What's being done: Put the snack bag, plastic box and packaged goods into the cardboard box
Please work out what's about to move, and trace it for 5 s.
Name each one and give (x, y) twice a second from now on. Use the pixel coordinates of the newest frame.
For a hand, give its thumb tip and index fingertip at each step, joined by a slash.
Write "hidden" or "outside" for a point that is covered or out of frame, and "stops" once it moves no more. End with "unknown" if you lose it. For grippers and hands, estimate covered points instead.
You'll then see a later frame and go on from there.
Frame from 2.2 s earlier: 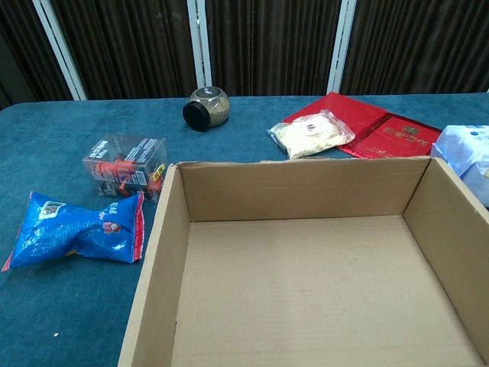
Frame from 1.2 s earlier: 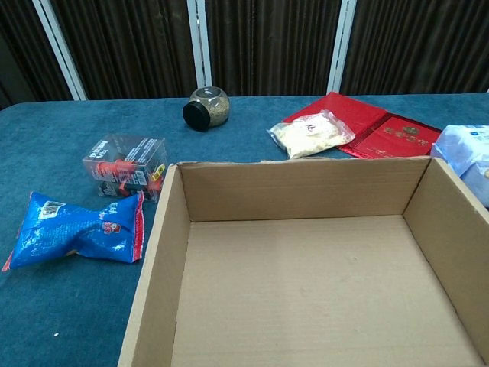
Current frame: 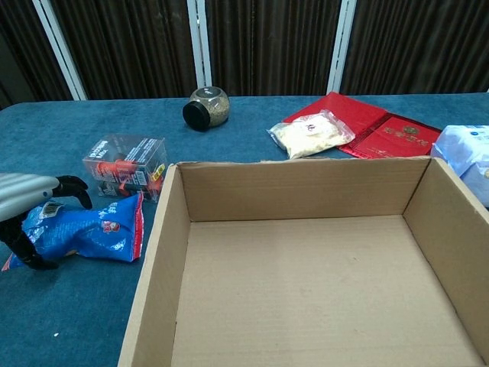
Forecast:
blue snack bag: (77, 232) (73, 214) (86, 104) (199, 134) (256, 209) (258, 256) stops
clear plastic box of red capsules: (127, 167) (127, 167) (127, 167) (127, 167) (127, 167) (127, 167) (127, 167) (133, 160) (156, 135) (215, 75) (269, 171)
left robot hand: (58, 266)/(90, 208) (68, 225)/(78, 193) (82, 119)/(87, 63) (187, 144)/(200, 94) (198, 160)/(222, 91) (126, 153)/(159, 69) (91, 168)/(122, 102) (118, 179)/(141, 123) (151, 162)/(163, 105) (202, 116)/(222, 29) (244, 210)/(285, 117)

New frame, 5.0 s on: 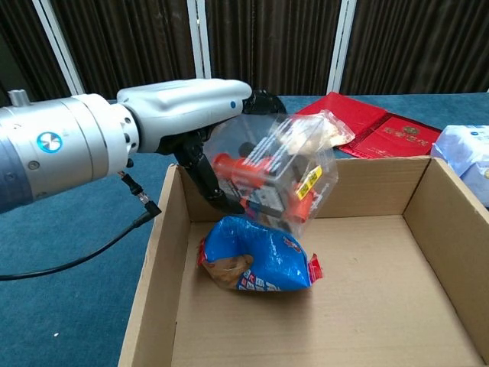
blue snack bag: (258, 256) (256, 265) (256, 265) (256, 265) (256, 265) (256, 265) (256, 265) (256, 265) (256, 265) (256, 265) (248, 273)
clear plastic box of red capsules: (269, 171) (361, 233) (372, 233) (372, 233) (372, 233) (372, 233) (372, 233) (372, 233) (372, 233) (372, 233) hidden
teal and clear food bag: hidden hidden hidden hidden hidden hidden hidden hidden (459, 140) (406, 192) (380, 258)
left robot hand: (244, 210)/(285, 117) (164, 164)/(207, 70) outside outside outside outside outside outside outside outside outside
right robot hand: outside outside outside outside outside outside outside outside (424, 158)/(428, 80) (332, 200)/(314, 103) (335, 173)/(310, 64)

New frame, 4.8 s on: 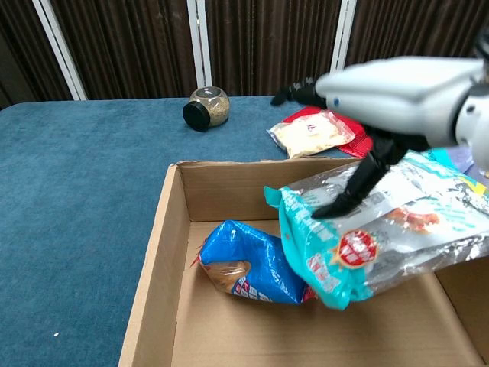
blue snack bag: (256, 265) (237, 286) (233, 287) (233, 287) (233, 287) (233, 287) (233, 287) (233, 287) (233, 287) (229, 290) (224, 294)
teal and clear food bag: (386, 226) (372, 306) (371, 310) stops
pale blue wipes pack: (472, 162) (472, 162) (472, 162) (472, 162) (472, 162) (474, 161) (461, 137) (427, 75) (383, 72) (352, 150) (330, 213)
right robot hand: (313, 216)/(272, 103) (368, 108)/(368, 6) (442, 89)/(458, 0) outside outside outside outside (432, 71)/(424, 0) (414, 101)/(391, 15) (413, 158)/(358, 48) (426, 171)/(339, 63)

